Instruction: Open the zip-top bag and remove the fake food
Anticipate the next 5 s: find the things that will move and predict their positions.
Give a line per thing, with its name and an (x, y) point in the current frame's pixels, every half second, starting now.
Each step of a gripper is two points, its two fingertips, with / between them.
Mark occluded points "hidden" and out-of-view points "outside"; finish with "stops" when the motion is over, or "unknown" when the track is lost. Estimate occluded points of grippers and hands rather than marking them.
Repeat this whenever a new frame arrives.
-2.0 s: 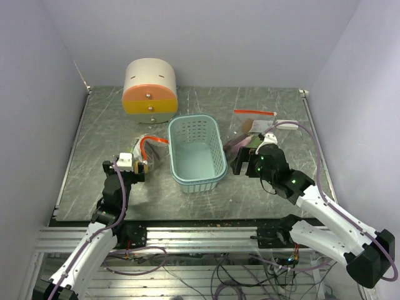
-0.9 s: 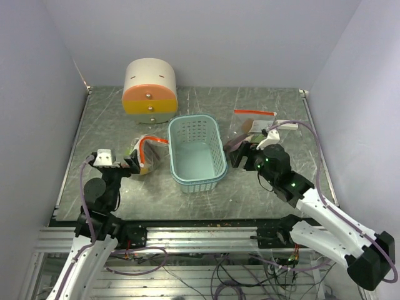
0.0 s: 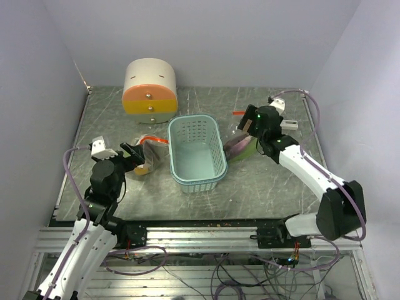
zip-top bag with fake papaya and eggplant: (249, 134) (249, 134) (249, 134) (249, 134) (237, 113) (196, 109) (147, 117) (143, 137) (146, 144) (151, 146) (154, 147)
teal plastic basket: (197, 153) (197, 153) (197, 153) (197, 153) (197, 153) (197, 153) (197, 153) (197, 153) (203, 152) (209, 151) (209, 151)
robot's left gripper: (122, 152)/(140, 145) (121, 155)/(138, 148) (121, 157)/(138, 149) (120, 158)/(137, 151) (122, 157)/(139, 150) (127, 141)/(145, 137) (121, 143)/(139, 138) (126, 152)/(143, 145) (131, 154)/(147, 146) (137, 155)/(153, 149) (139, 160)/(156, 154)
robot's right gripper: (241, 120)/(261, 127) (247, 119)/(248, 120) (221, 105)/(244, 108) (235, 114)/(239, 115) (240, 87)/(241, 87) (210, 62)/(211, 62) (147, 87)/(148, 87) (143, 112)/(144, 111) (146, 133)/(160, 126) (193, 108)/(210, 105) (191, 146)/(200, 143)

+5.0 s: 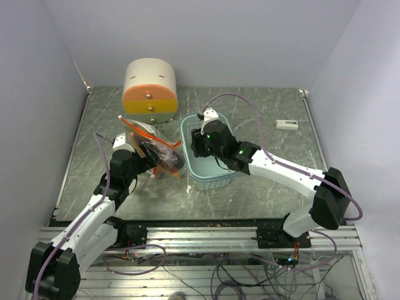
zip-top bag with fake papaya and eggplant: (154, 147) (154, 148) (152, 148) (153, 148) (156, 150) (157, 152) (157, 152) (158, 152) (160, 153) (163, 153) (168, 161)
teal plastic basket: (209, 151) (209, 151) (219, 141) (235, 121) (238, 102) stops
robot's left gripper: (139, 160)/(156, 154) (138, 161)/(155, 156) (135, 164)/(153, 159) stops
robot's right gripper: (191, 146)/(200, 143) (180, 149)/(193, 144) (195, 142)/(197, 141) (215, 114)/(217, 113) (212, 93)/(219, 92) (203, 92)/(221, 87) (162, 153)/(173, 141) (159, 151)/(169, 142) (159, 157)/(164, 152) (174, 153)/(174, 152) (175, 152)/(185, 142)

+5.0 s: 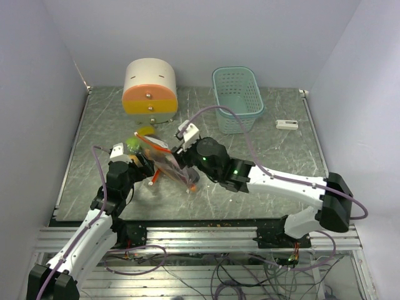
zip-top bag with fake papaya and eggplant: (169, 162) (169, 162) (170, 161) (172, 160) (182, 156) (198, 148) (202, 158) (202, 168) (199, 168) (201, 162) (198, 162)
robot's left gripper: (135, 166)/(152, 162) (134, 166)/(152, 162) (134, 166)/(152, 162) (134, 167)/(152, 162) (135, 163)/(152, 161) (161, 147)/(174, 156) (167, 143)/(178, 158) (175, 145)/(180, 158) (180, 155)/(180, 155) (176, 147)/(181, 159) (177, 151)/(178, 154)
robot's right gripper: (172, 151)/(183, 141) (146, 144)/(157, 131) (156, 145)/(159, 142) (161, 142)/(162, 141) (183, 139)/(183, 138) (200, 129)/(201, 128) (205, 139)/(205, 138) (204, 151)/(204, 150) (202, 150)/(202, 149) (198, 143)/(198, 142) (197, 143)/(198, 142)

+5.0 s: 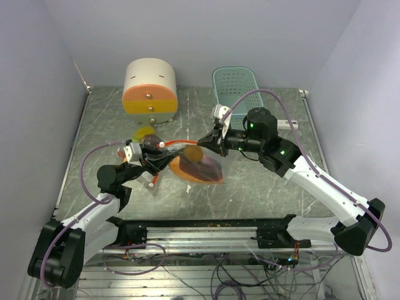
zip-top bag with fake papaya and eggplant: (198, 162) (196, 166) (198, 167) (198, 167) (198, 168) (198, 168) (199, 169) (193, 166) (181, 159) (182, 160) (184, 161)
robot's left gripper: (176, 151)/(178, 153) (177, 152)/(177, 152) (179, 154)/(179, 154) (179, 154)/(179, 154) (179, 154)/(179, 154) (179, 154)/(179, 154) (178, 154)/(178, 154) (173, 151)/(173, 151) (160, 144)/(160, 144) (160, 144)/(160, 144) (166, 149)/(166, 149)
robot's right gripper: (197, 143)/(198, 142) (194, 150)/(195, 145) (174, 152)/(177, 140) (163, 150)/(165, 141) (162, 149)/(163, 142) (165, 147)/(165, 145) (169, 145)/(170, 143) (184, 149)/(185, 147) (216, 151)/(218, 149) (213, 158)/(219, 151) (202, 143)/(211, 131)

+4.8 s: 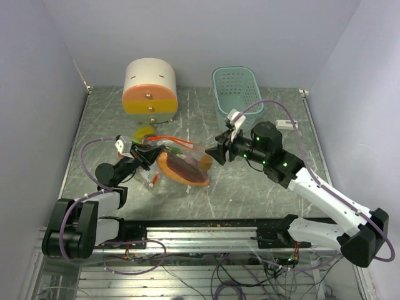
zip-top bag with fake papaya and eggplant: (183, 161) (186, 162) (187, 163) (187, 163) (187, 163) (187, 162) (203, 143) (201, 149) (205, 150) (202, 153) (195, 156)
robot's left gripper: (164, 147)/(164, 147) (167, 150)/(167, 150) (166, 150)/(166, 150) (167, 150)/(167, 150) (166, 150)/(166, 150) (166, 149)/(166, 149) (141, 132)/(155, 140) (152, 150)/(161, 145) (173, 151)/(181, 145) (181, 156)/(189, 151) (179, 149)/(179, 149)
robot's right gripper: (206, 150)/(214, 139) (196, 141)/(204, 130) (195, 144)/(202, 134) (197, 143)/(205, 131) (196, 150)/(203, 139) (197, 143)/(198, 142) (205, 126)/(206, 126) (209, 127)/(210, 126) (210, 132)/(211, 132) (204, 137)/(204, 136) (201, 139)/(202, 138)

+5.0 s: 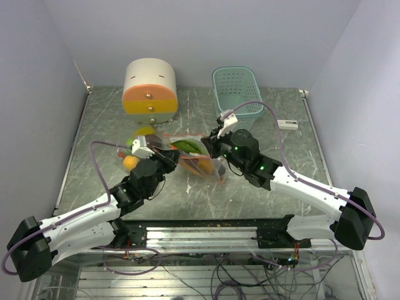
zip-top bag with fake papaya and eggplant: (196, 156) (174, 153) (184, 156) (202, 162) (207, 170) (209, 174) (206, 175) (206, 178) (202, 181) stops
robot's left gripper: (179, 149)/(179, 149) (166, 139)/(166, 139) (184, 124)/(184, 124) (204, 148)/(204, 148) (214, 153)/(214, 153) (219, 157)/(219, 157) (215, 155)/(215, 155) (219, 161)/(219, 161) (219, 158)/(219, 158) (191, 159)/(202, 160) (190, 183)/(193, 184)
robot's right gripper: (201, 139)/(202, 138) (185, 141)/(185, 140) (195, 142)/(196, 141) (225, 160)/(228, 160) (232, 155)/(233, 155) (226, 169)/(227, 168) (228, 167)/(229, 167) (214, 169)/(217, 168) (204, 182)/(207, 180) (198, 188)/(205, 183) (198, 189)/(206, 183)

